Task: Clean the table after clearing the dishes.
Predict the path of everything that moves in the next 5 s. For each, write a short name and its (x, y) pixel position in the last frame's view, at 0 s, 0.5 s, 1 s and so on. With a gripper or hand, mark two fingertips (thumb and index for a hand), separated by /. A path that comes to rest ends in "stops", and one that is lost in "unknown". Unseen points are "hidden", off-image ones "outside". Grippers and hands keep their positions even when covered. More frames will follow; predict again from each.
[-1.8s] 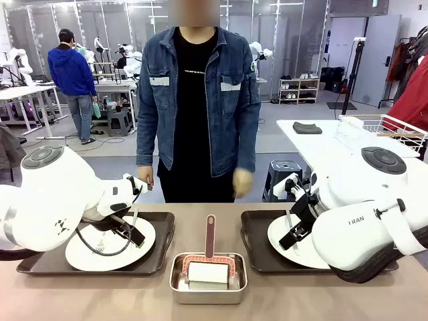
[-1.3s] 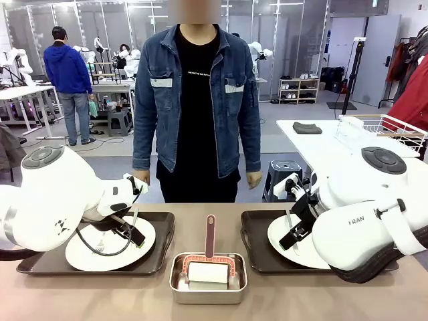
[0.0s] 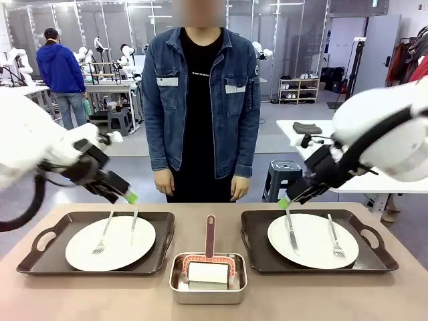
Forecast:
dark brown tray: (317, 242) (317, 242) (317, 242) (317, 242) (317, 242) (317, 242) (317, 242) (317, 242) (317, 230) (317, 201) (312, 161)
white plate: (313, 241) (313, 241) (313, 241) (313, 241) (313, 241) (313, 241) (313, 241) (313, 241) (315, 228) (319, 197) (312, 159)
silver knife: (292, 231) (292, 231) (292, 231) (292, 231) (292, 231) (292, 231) (292, 231) (292, 231) (295, 221) (301, 196) (304, 162)
silver fork: (335, 237) (335, 237) (335, 237) (335, 237) (335, 237) (335, 237) (335, 237) (335, 237) (334, 224) (332, 191) (316, 154)
hand on the left: (173, 190)/(171, 195) (171, 190)/(169, 195) (170, 189)/(169, 195) (166, 188)/(164, 194) (169, 188)/(167, 194) (187, 192)/(186, 198) (214, 202)/(212, 210) (236, 215)/(231, 223) (250, 217)/(244, 224) (261, 203)/(256, 208) (293, 171)/(288, 176)
hand on the right: (232, 194)/(232, 200) (236, 193)/(236, 198) (238, 192)/(238, 198) (240, 191)/(240, 197) (242, 191)/(243, 197) (272, 189)/(272, 195) (318, 191)/(323, 197) (340, 203)/(350, 206) (338, 203)/(348, 203) (321, 176)/(330, 175) (290, 144)/(297, 145)
robot's left gripper: (135, 203)/(118, 201) (52, 178)/(58, 193) outside outside stops
robot's right gripper: (300, 203)/(282, 207) (330, 201)/(332, 183) (415, 224)/(424, 200) outside stops

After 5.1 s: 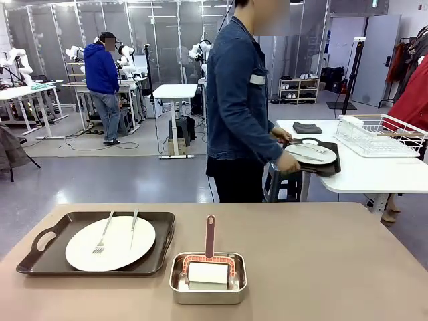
dark brown tray: (310, 156) (313, 147) (316, 146) (320, 145) stops
white plate: (310, 154) (310, 144) (314, 144) (318, 143) stops
silver knife: (304, 156) (308, 147) hidden hidden hidden (319, 145) (320, 136) hidden hidden hidden hidden
silver fork: (312, 148) (308, 142) hidden hidden hidden (319, 140) (319, 140) (319, 140) hidden hidden hidden
dark gray cloth: (307, 128) (307, 128) hidden hidden hidden hidden (309, 116) hidden hidden hidden hidden
hand on the left: (298, 167)/(294, 171) (316, 156)/(312, 161) outside outside outside (319, 142)/(316, 147) (323, 133)/(319, 138) outside outside outside outside
robot's right gripper: outside (407, 199)/(410, 183) (303, 191)/(300, 194) (264, 220)/(258, 234) (269, 216)/(263, 228) (246, 210)/(244, 225) (220, 200)/(220, 214) (213, 207)/(214, 219) (210, 223)/(211, 234) (209, 237)/(209, 243) (209, 240)/(209, 243)

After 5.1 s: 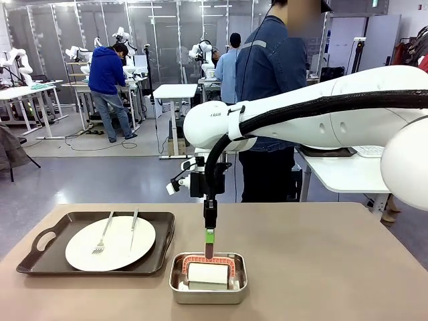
pink lint roller: (209, 259) (209, 254) (222, 234) (261, 225) (267, 230) (267, 228) (265, 233) (264, 240) (278, 240) (309, 240) (340, 239)
silver fork: hidden hidden (319, 140) (319, 140) hidden (328, 120) (328, 114) (328, 105) (324, 113) (330, 106) (346, 98)
hand on the left: outside outside outside (352, 115)/(354, 120) outside (324, 114)/(324, 120) (322, 111)/(322, 117) (320, 107)/(319, 113) (320, 108)/(320, 113) (327, 105)/(329, 108) (344, 101)/(344, 106)
hand on the right: outside outside outside outside outside outside outside (318, 98)/(326, 99) (315, 109)/(323, 113) (316, 104)/(324, 108) outside
robot's right gripper: (209, 242)/(209, 242) (210, 240)/(209, 242) (224, 207)/(222, 209) (278, 211)/(274, 211) (280, 216)/(276, 215) (282, 215)/(279, 212) (279, 222)/(275, 219) (280, 233)/(276, 229) (291, 235)/(288, 231) (326, 234)/(322, 230) (357, 231)/(352, 228)

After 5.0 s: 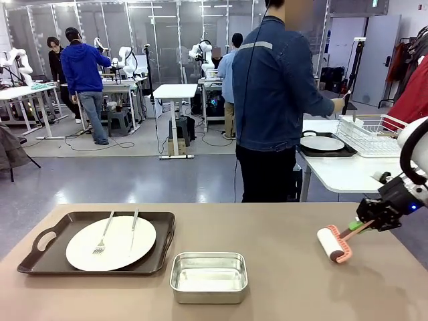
pink lint roller: (340, 239) (370, 239) (384, 231) (383, 221) (384, 224) (385, 224) (376, 222) (333, 210) (290, 199) (253, 192) (241, 204)
white plate: (320, 143) (320, 143) (320, 143) (321, 142) (318, 130) (321, 129) (324, 130) hidden hidden hidden hidden
silver fork: (346, 98) (351, 117) (352, 123) (352, 123) (352, 123) (352, 123) (352, 123) hidden hidden hidden hidden
hand on the left: (344, 101)/(344, 106) (351, 109)/(351, 115) (339, 136)/(337, 142) (328, 145)/(327, 150) (322, 127)/(321, 133) (322, 125)/(322, 130) (324, 127)/(324, 132) outside outside outside outside
robot's right gripper: (357, 231)/(352, 228) (384, 227)/(379, 225) (397, 217)/(391, 216) (397, 206)/(390, 205) (398, 209)/(392, 208) (398, 208)/(392, 207) (398, 208)/(392, 207) (392, 198)/(386, 198) (322, 158)/(319, 161) (253, 180)/(252, 186) (231, 198)/(230, 204)

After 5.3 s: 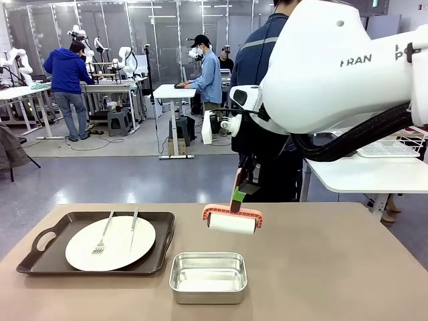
pink lint roller: (233, 211) (219, 223) (199, 251) (204, 259) stops
hand on the left: outside outside (284, 167)/(278, 174) (290, 162)/(284, 168) (287, 160)/(282, 166) (286, 159)/(281, 165) outside (161, 175)/(159, 180) (162, 181)/(160, 186) (164, 190)/(162, 195) (170, 197)/(167, 203)
hand on the right: outside outside outside outside outside outside (278, 159)/(278, 164) outside (229, 187)/(228, 191) (237, 195)/(238, 200) (246, 199)/(248, 205)
robot's right gripper: (237, 193)/(236, 199) (219, 205)/(219, 212) (197, 233)/(196, 239) (202, 242)/(202, 248) (201, 245)/(201, 250) (201, 239)/(201, 247) (206, 228)/(205, 240) (209, 206)/(208, 226) stops

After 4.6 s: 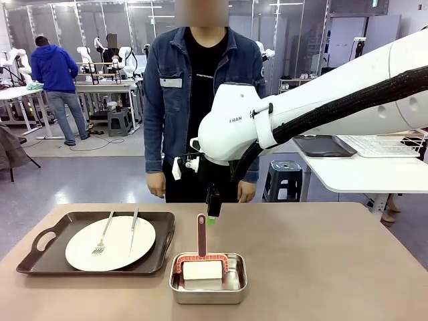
dark brown tray: (102, 243) (102, 243) (102, 243) (102, 243) (102, 243) (102, 243) (102, 243) (111, 237) (158, 204) (241, 174) (291, 148)
white plate: (110, 243) (110, 243) (110, 243) (110, 243) (110, 243) (110, 243) (110, 243) (120, 236) (165, 201) (246, 170) (292, 145)
silver knife: (132, 231) (132, 231) (132, 231) (132, 231) (132, 231) (132, 231) (132, 231) (140, 225) (179, 195) (250, 165) (286, 141)
silver fork: (104, 235) (104, 235) (104, 235) (104, 235) (104, 235) (104, 235) (104, 235) (112, 228) (154, 197) (235, 169) (285, 146)
hand on the left: (165, 192)/(163, 198) (171, 198)/(168, 204) (163, 200)/(159, 206) (160, 200)/(157, 206) (158, 200)/(154, 206) (151, 199)/(146, 205) (84, 209)/(75, 213) (77, 213)/(65, 215) (109, 191)/(100, 196) (193, 175)/(188, 180) (271, 158)/(264, 162)
hand on the right: (239, 197)/(241, 203) (248, 199)/(249, 205) (239, 201)/(241, 206) (237, 200)/(239, 206) (235, 201)/(237, 207) (229, 201)/(231, 207) (189, 208)/(195, 219) (174, 212)/(182, 219) (204, 184)/(212, 188) (251, 154)/(259, 155) (271, 133)/(275, 133)
robot's right gripper: (210, 205)/(208, 224) (207, 206)/(205, 222) (264, 184)/(265, 179) (359, 208)/(363, 191) (424, 230)/outside outside stops

